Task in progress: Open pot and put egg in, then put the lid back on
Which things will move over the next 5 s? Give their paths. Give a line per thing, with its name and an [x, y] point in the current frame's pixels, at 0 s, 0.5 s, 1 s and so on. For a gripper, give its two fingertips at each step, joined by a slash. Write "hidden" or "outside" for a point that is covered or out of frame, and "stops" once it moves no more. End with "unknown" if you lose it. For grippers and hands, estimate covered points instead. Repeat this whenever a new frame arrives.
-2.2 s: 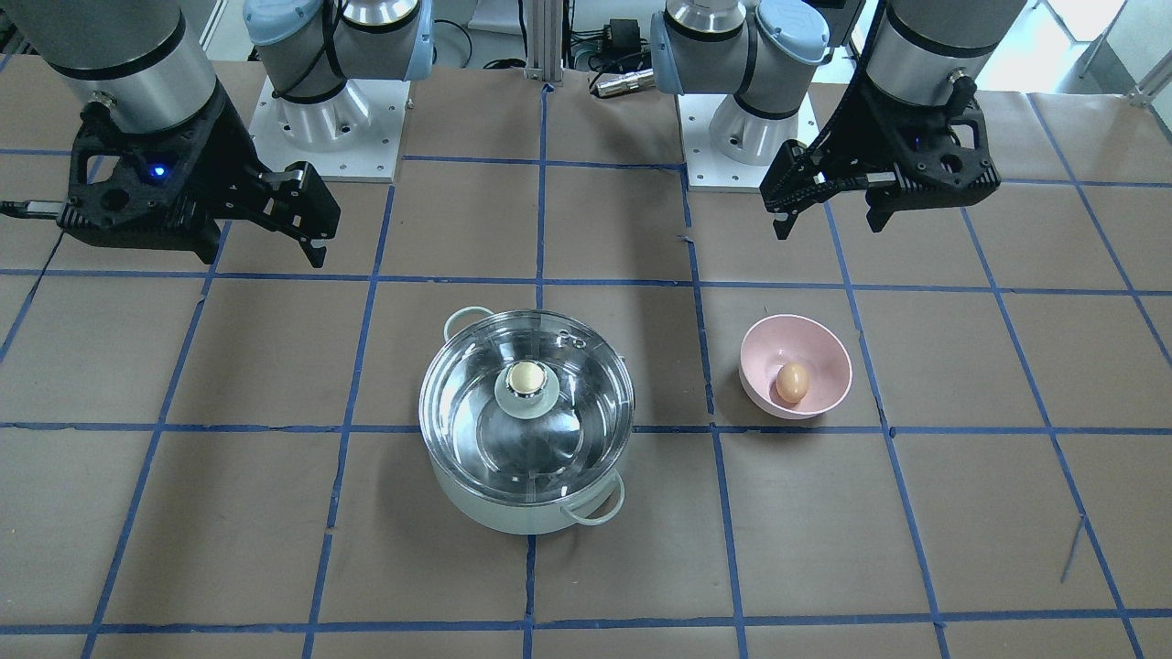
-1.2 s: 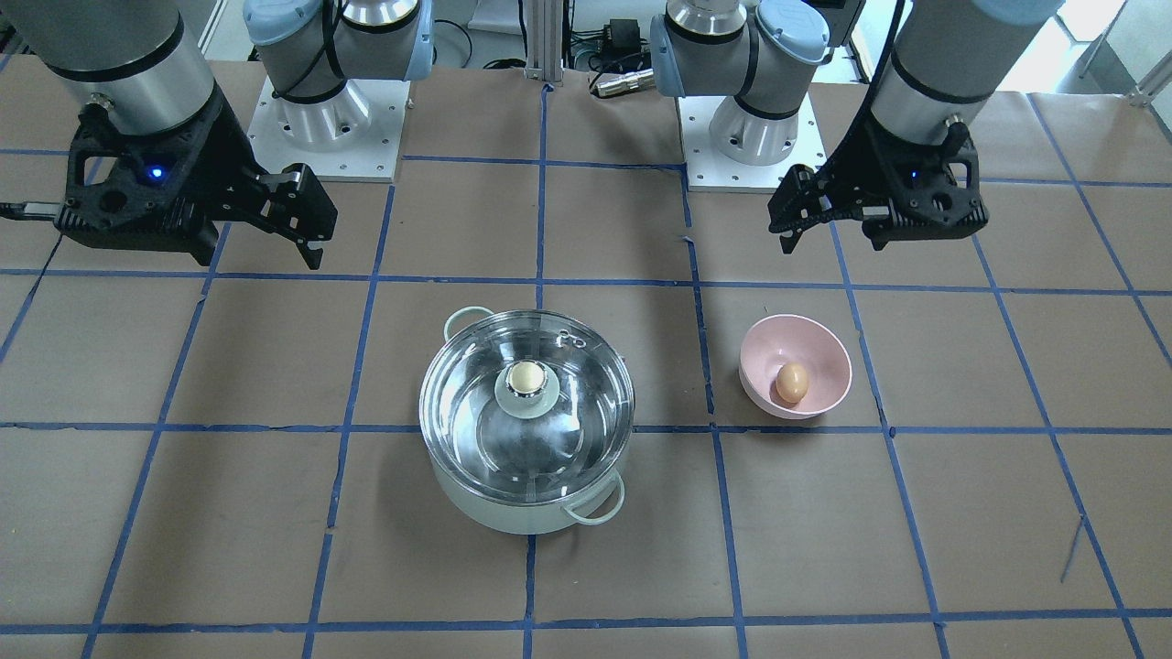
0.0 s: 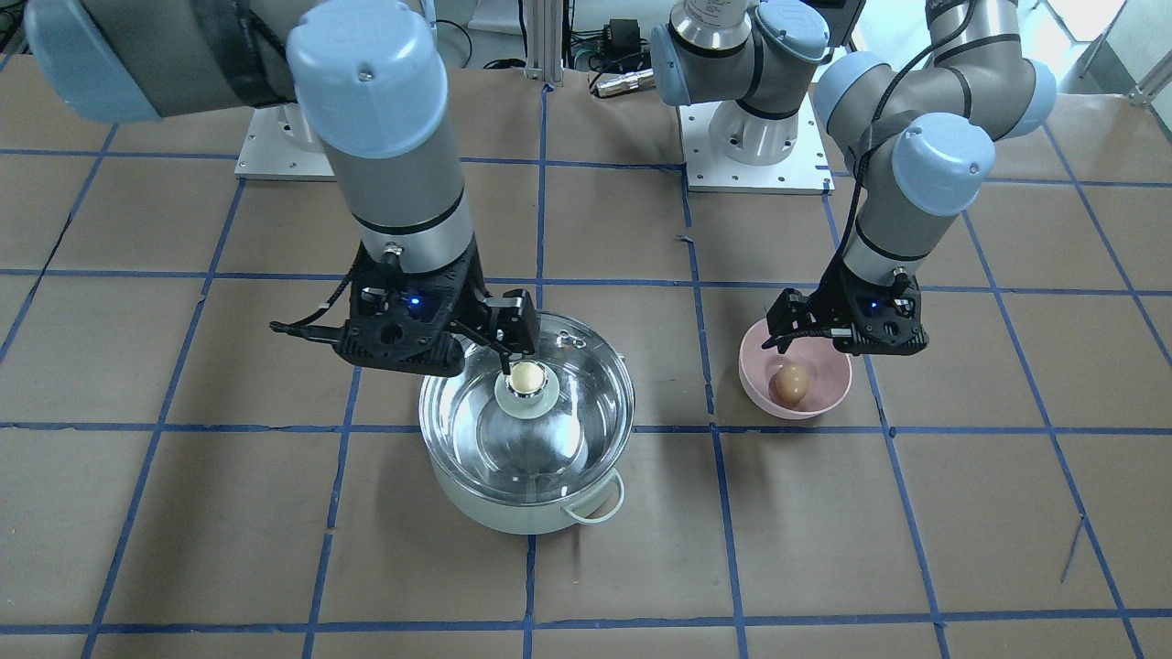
glass pot lid: [527, 403] [527, 403] [527, 403] [527, 403] [525, 403] [524, 403] [453, 369] [366, 328] [299, 296] [293, 295] [288, 293]
robot's left gripper: [849, 351]/[781, 348] [830, 361]/[767, 354] [823, 368]/[761, 358] [821, 368]/[760, 358] [823, 371]/[762, 363] [823, 374]/[762, 368] [817, 377]/[759, 376] [805, 379]/[765, 380] [800, 381]/[770, 382] [809, 387]/[779, 388] [818, 384]/[784, 384]
robot's right gripper: [501, 367]/[412, 356] [557, 386]/[473, 377] [568, 391]/[488, 389] [565, 388]/[486, 386] [562, 384]/[491, 385] [545, 388]/[502, 389] [509, 372]/[463, 371] [360, 294]/[309, 295] [315, 271]/[262, 273] [309, 269]/[256, 271] [303, 268]/[250, 269]

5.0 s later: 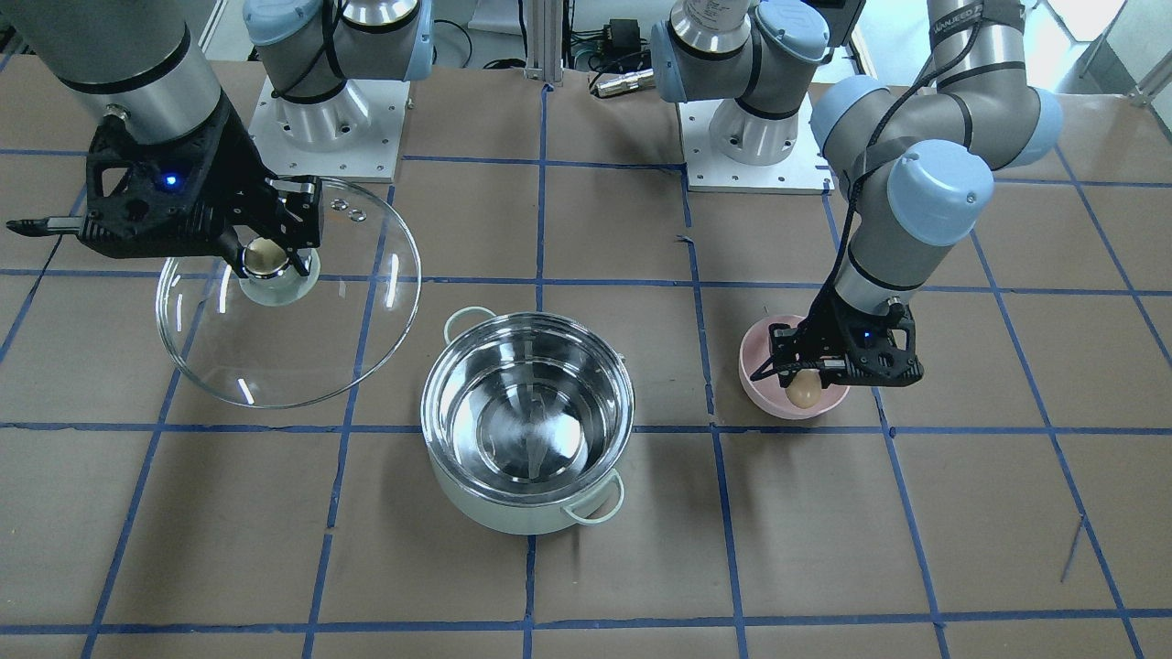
glass pot lid: [287, 293] [287, 293] [287, 293] [288, 293] [290, 295] [293, 296] [311, 308] [375, 344] [429, 366] [482, 388] [524, 405]
brown egg: [804, 386] [733, 395] [661, 403] [598, 411] [595, 422] stops
robot's left gripper: [816, 384]/[782, 383] [751, 387]/[712, 385] [656, 400]/[615, 396] [616, 409]/[578, 405] [606, 418]/[569, 413] [614, 414]/[568, 408] [695, 393]/[621, 388] [841, 299]/[762, 300] [866, 221]/[786, 222] [865, 216]/[784, 216] [879, 206]/[790, 208]
robot's right gripper: [303, 268]/[250, 269] [302, 267]/[249, 269] [303, 267]/[250, 269] [302, 267]/[249, 269] [306, 267]/[253, 269] [306, 272]/[253, 274] [313, 277]/[260, 279] [391, 324]/[339, 322] [492, 372]/[443, 368] [533, 389]/[487, 385] [546, 387]/[501, 385]

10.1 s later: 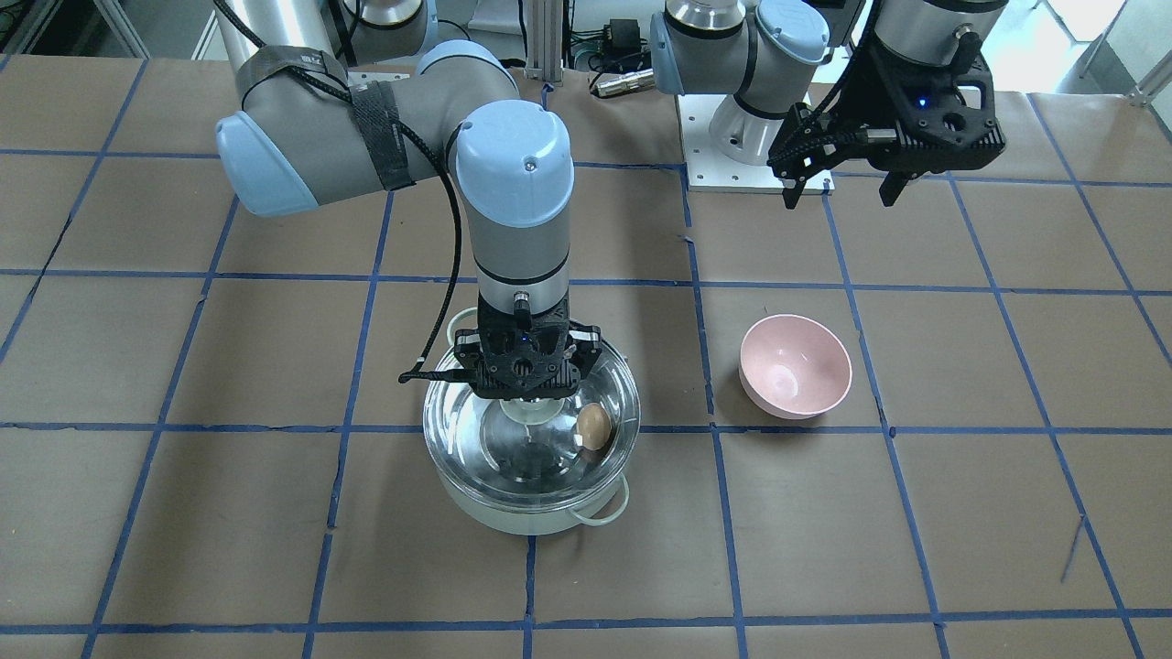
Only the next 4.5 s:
robot's right gripper: [551, 393]/[508, 394] [550, 390]/[507, 391] [550, 388]/[507, 389] [549, 388]/[506, 389] [550, 387]/[508, 388] [550, 386]/[508, 388] [561, 386]/[496, 389] [501, 357]/[417, 358] [320, 270]/[220, 266] [267, 234]/[168, 231]

